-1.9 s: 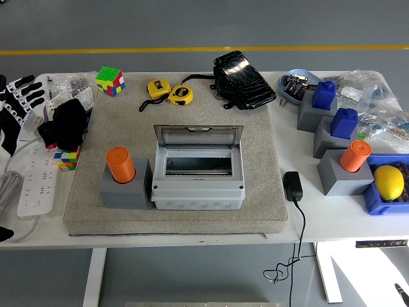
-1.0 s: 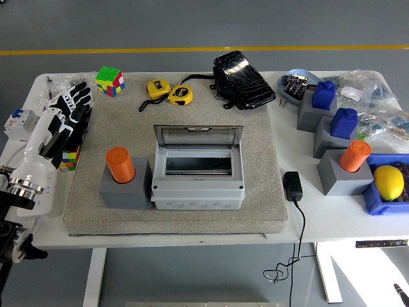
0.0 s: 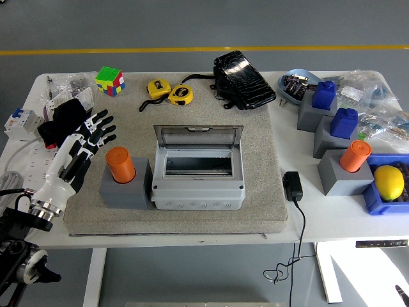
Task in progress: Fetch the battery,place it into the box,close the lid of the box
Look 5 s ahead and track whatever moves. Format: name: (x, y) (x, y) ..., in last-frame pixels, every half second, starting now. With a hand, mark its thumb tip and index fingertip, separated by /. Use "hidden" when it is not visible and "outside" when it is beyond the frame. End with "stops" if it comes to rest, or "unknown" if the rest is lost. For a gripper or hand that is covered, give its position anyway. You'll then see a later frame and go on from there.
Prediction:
left robot hand: (99, 131)/(107, 111) (109, 132)/(118, 116) (119, 134)/(130, 120) (123, 134)/(135, 122) (124, 137)/(134, 128) (125, 138)/(135, 131) (127, 141)/(137, 134) (133, 147)/(138, 135) (143, 156)/(137, 135) (147, 161)/(137, 136) (148, 165)/(136, 138)

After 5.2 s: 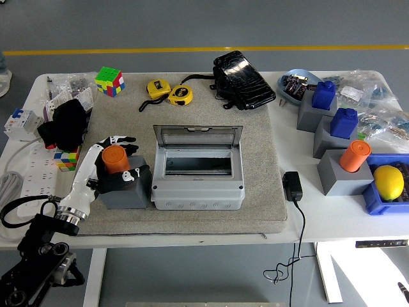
left robot hand: (148, 167)/(135, 139) (148, 164)/(135, 140) (150, 165)/(137, 143) (152, 163)/(138, 142) (154, 161)/(141, 141) (156, 164)/(142, 143) (157, 166)/(141, 152) (156, 165)/(137, 157) (153, 160)/(134, 156) (150, 154)/(132, 154) (147, 152)/(129, 153)

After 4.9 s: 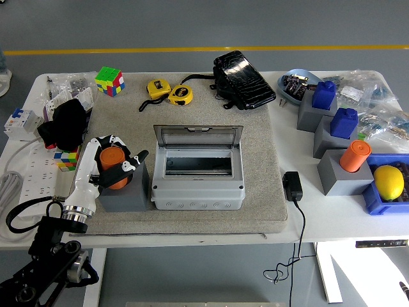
orange cylindrical battery: (114, 168) (112, 166) (94, 147) (101, 144) (117, 156) (130, 155) (146, 154) (150, 158) (158, 156) (167, 160) (175, 156)
left robot hand: (148, 152)/(130, 153) (145, 150)/(127, 152) (131, 138)/(111, 136) (143, 151)/(124, 141) (155, 171)/(140, 155) (169, 170)/(153, 155) (186, 169)/(170, 154) (190, 173)/(174, 158) (200, 170)/(183, 155) (206, 173)/(189, 159) (215, 169)/(198, 154)

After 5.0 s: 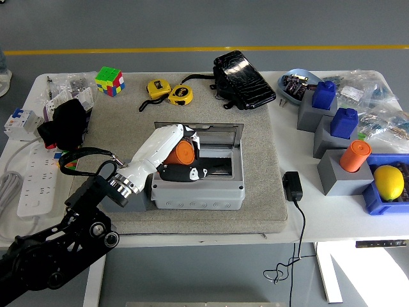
orange cylindrical battery: (175, 156) (180, 164) (184, 161) (185, 162) (187, 164) (183, 165) (175, 166) stops
left robot hand: (215, 169)/(198, 154) (220, 177)/(203, 162) (224, 175)/(206, 159) (225, 177)/(207, 161) (227, 178)/(210, 164) (229, 177)/(214, 165) (229, 174)/(218, 164) (228, 174)/(221, 161) (224, 172)/(221, 148) (214, 160)/(214, 128) (195, 141)/(195, 108)

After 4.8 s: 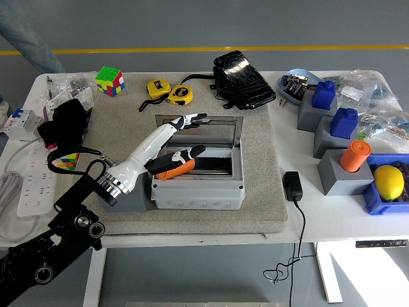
left robot hand: (204, 148)/(206, 115) (180, 130)/(178, 97) (156, 125)/(151, 93) (146, 118)/(137, 86) (132, 120)/(117, 84) (119, 122)/(100, 83) (110, 116)/(95, 81) (110, 126)/(98, 91) (110, 143)/(97, 103) (115, 151)/(100, 111) (112, 147)/(91, 95)
human hand on the left: outside outside outside outside outside outside outside outside outside (11, 3)/(13, 8) (16, 15)/(19, 19)

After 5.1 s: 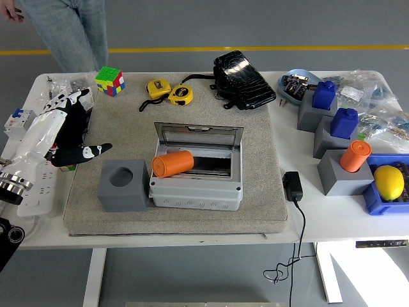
orange cylindrical battery: (173, 164) (173, 164) (188, 164) (203, 164) (202, 163) (202, 163) (202, 163) (202, 163) (202, 163) (199, 165) (197, 167)
left robot hand: (111, 145)/(89, 90) (100, 125)/(85, 90) (102, 127)/(85, 92) (105, 131)/(89, 95) (135, 135)/(123, 96) (168, 136)/(162, 100) (183, 145)/(176, 115) (181, 150)/(175, 122) (177, 159)/(172, 131) (174, 166)/(168, 138) (174, 159)/(168, 132)
human hand on the left: (18, 19)/(21, 22) (47, 15)/(50, 20) outside outside (114, 25)/(111, 27) (98, 27)/(101, 30) (104, 22)/(107, 26) (113, 24)/(115, 26) (124, 26)/(125, 28) (130, 26)/(130, 28) (129, 25)/(129, 28)
human hand on the right: outside (144, 144)/(192, 153) (164, 152)/(202, 175) (173, 111)/(213, 130) (207, 20)/(214, 23) (204, 13)/(206, 15) (201, 13)/(205, 17) (211, 24)/(216, 26) (217, 33)/(223, 36) (220, 37)/(225, 40) (219, 38)/(225, 41)

